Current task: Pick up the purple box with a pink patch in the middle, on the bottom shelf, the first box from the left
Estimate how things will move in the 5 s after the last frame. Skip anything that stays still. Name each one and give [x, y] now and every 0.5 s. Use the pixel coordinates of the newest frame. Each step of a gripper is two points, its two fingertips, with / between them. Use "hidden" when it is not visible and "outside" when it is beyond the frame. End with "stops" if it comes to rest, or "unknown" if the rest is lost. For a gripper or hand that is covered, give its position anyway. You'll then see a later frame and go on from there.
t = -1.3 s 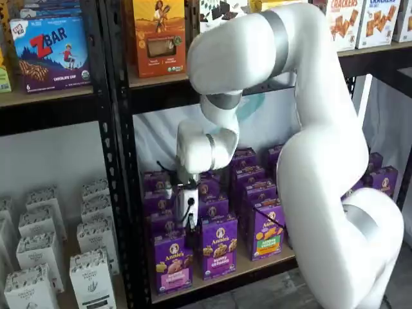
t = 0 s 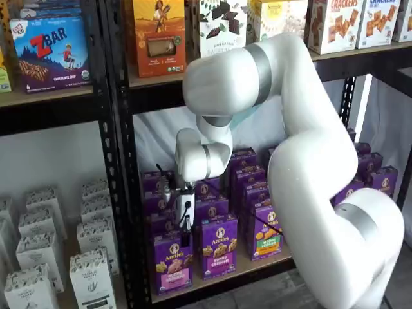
purple box with pink patch: [173, 263] [173, 263] [173, 263] [173, 263] [173, 263] [173, 263] [173, 263] [174, 262] [175, 262] [180, 264] [185, 265]
gripper: [185, 247]/[184, 239] [185, 252]/[183, 243] [184, 257]/[181, 247] [184, 260]/[180, 248] [183, 260]/[179, 247] [182, 259]/[178, 246] [182, 259]/[176, 245] [182, 258]/[178, 247] [183, 256]/[180, 248] [187, 256]/[184, 248] [193, 256]/[190, 248]

